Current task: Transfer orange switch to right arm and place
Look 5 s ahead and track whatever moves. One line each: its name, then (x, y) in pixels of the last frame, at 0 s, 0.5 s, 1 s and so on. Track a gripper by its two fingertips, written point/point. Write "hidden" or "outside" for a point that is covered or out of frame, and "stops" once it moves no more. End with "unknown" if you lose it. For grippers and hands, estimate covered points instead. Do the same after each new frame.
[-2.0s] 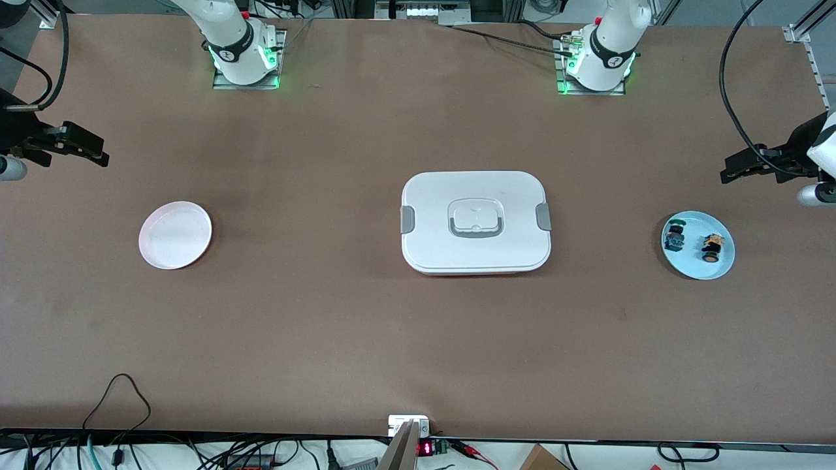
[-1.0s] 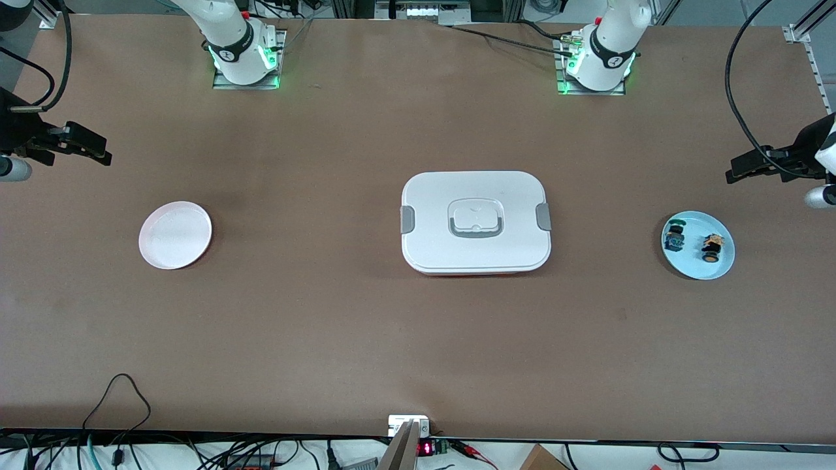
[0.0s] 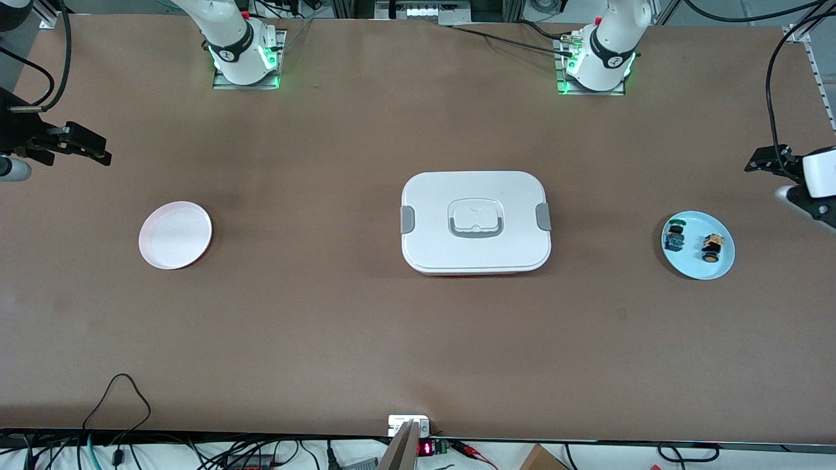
robot's left gripper: (748, 168)/(786, 192) (732, 185)/(749, 221) (724, 206)/(727, 242) (727, 217)/(723, 250) (720, 229)/(714, 260) (719, 235)/(713, 265) (719, 237)/(715, 266) (717, 238)/(712, 267) (714, 244)/(710, 266) (725, 252)/(722, 275) (699, 235)/(692, 260)

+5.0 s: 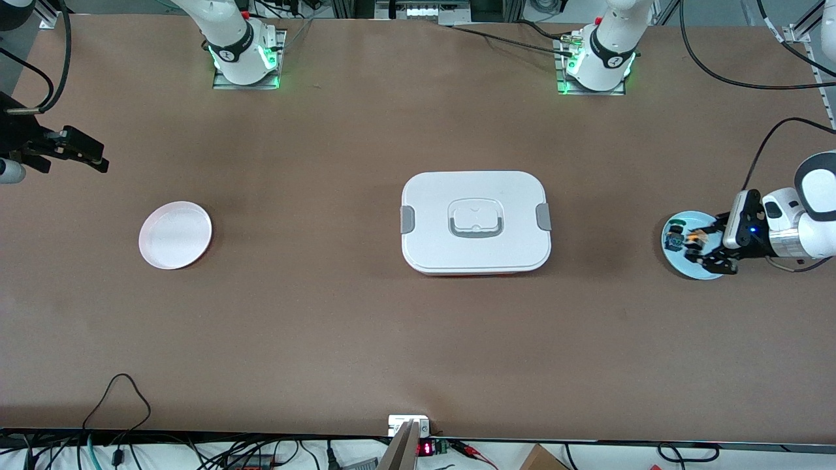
orange and black switch: (695, 245) (626, 218) (561, 183) (523, 133) (499, 116) (482, 117) stops
robot's left gripper: (697, 234)/(690, 259) (616, 202)/(609, 232) (559, 164)/(550, 199) (516, 105)/(510, 143) (497, 98)/(493, 135) (478, 99)/(476, 136) stops
robot's right gripper: (50, 168)/(103, 168) (51, 168)/(104, 168) (58, 169)/(109, 169) (140, 172)/(173, 163) (211, 164)/(224, 145) (252, 168)/(255, 151) (340, 161)/(343, 140) (415, 145)/(422, 123) (440, 132)/(448, 109) (458, 131)/(470, 106) (469, 127)/(481, 100)

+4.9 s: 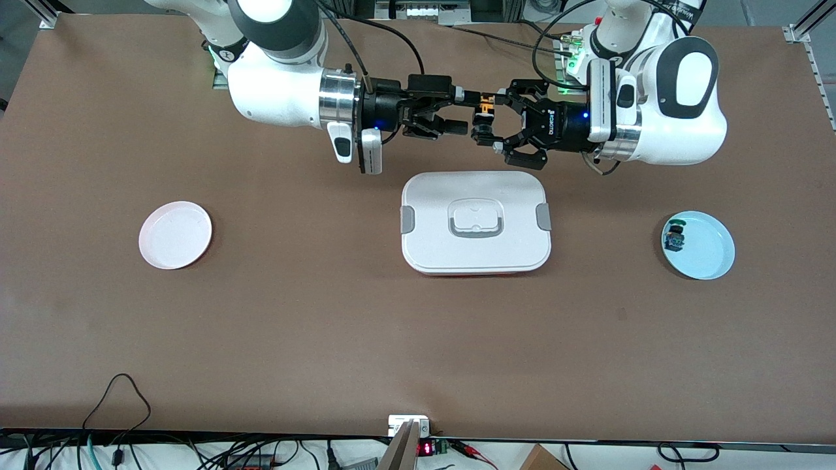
orange and black switch: (483, 117) (483, 117) (483, 117) (483, 117) (483, 117) (483, 117) (483, 116) (471, 120) (431, 135) (364, 153) (301, 163)
robot's left gripper: (480, 101)/(477, 138) (480, 101)/(478, 138) (480, 101)/(478, 138) (480, 101)/(478, 138) (480, 101)/(478, 139) (480, 101)/(478, 138) (494, 98)/(492, 149) (579, 124)/(578, 173) (661, 155)/(660, 200) (677, 160)/(670, 202) (708, 177)/(703, 222)
robot's right gripper: (467, 127)/(480, 101) (475, 130)/(489, 104) (484, 130)/(498, 105) (484, 130)/(497, 105) (492, 127)/(500, 112) (493, 126)/(500, 114) (494, 123)/(501, 110) (488, 126)/(495, 112) (448, 141)/(453, 127) (373, 164)/(377, 151) (305, 165)/(312, 154)

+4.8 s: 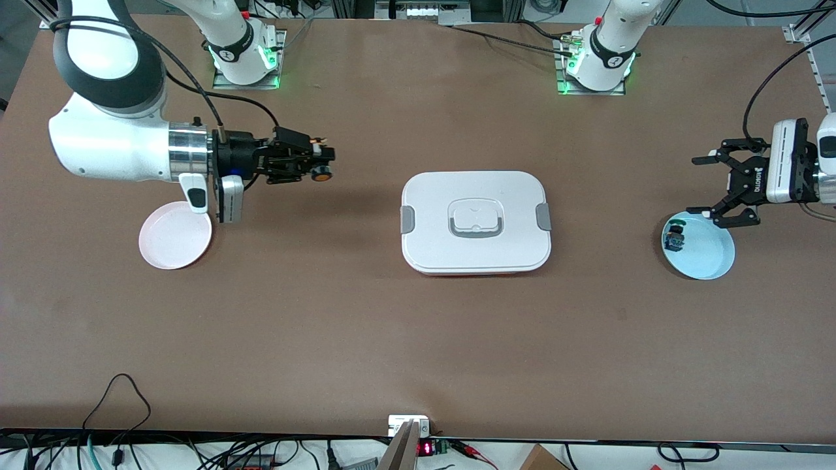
orange and black switch: (320, 161) (274, 166) (224, 170) (193, 184) (171, 206) (167, 225) (170, 229) (175, 230) (179, 230) stops
robot's left gripper: (692, 164)/(687, 209) (719, 197)/(715, 243) (738, 179)/(771, 227) (762, 171)/(816, 211) (728, 168)/(785, 192) (715, 156)/(770, 167) (709, 158)/(760, 163) stops
robot's right gripper: (329, 166)/(334, 155) (276, 169)/(286, 159) (221, 174)/(233, 164) (179, 188)/(191, 175) (164, 212)/(174, 198) (160, 234)/(164, 219) (165, 236)/(168, 222) (175, 237)/(178, 223) (181, 238)/(183, 224) (175, 245)/(183, 213) (161, 245)/(175, 209)

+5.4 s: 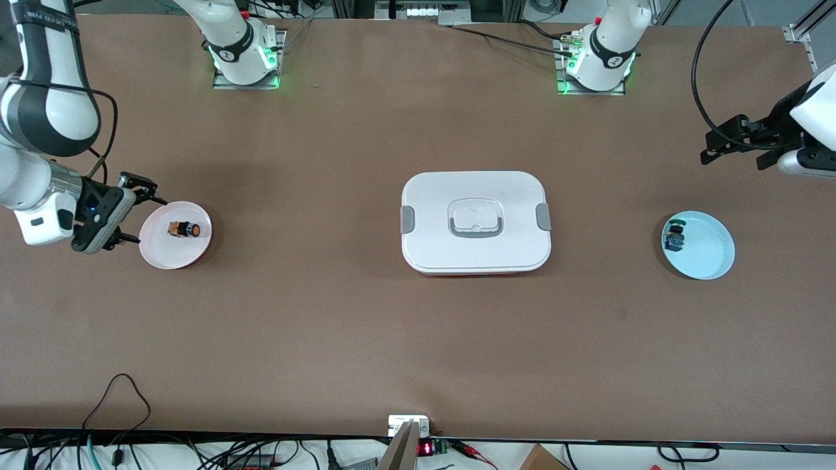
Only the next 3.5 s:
robot's left gripper: (703, 159)/(755, 165) (703, 159)/(755, 165) (704, 160)/(756, 165) (707, 160)/(758, 165) (719, 163)/(775, 169) (725, 164)/(782, 174) (737, 165)/(794, 173) (736, 166)/(791, 172)
robot's right gripper: (137, 238)/(162, 204) (138, 200)/(170, 182) (117, 173)/(159, 164) (62, 191)/(111, 187) (51, 177)/(102, 178) (60, 167)/(110, 168) (55, 162)/(105, 163) (64, 163)/(115, 162)

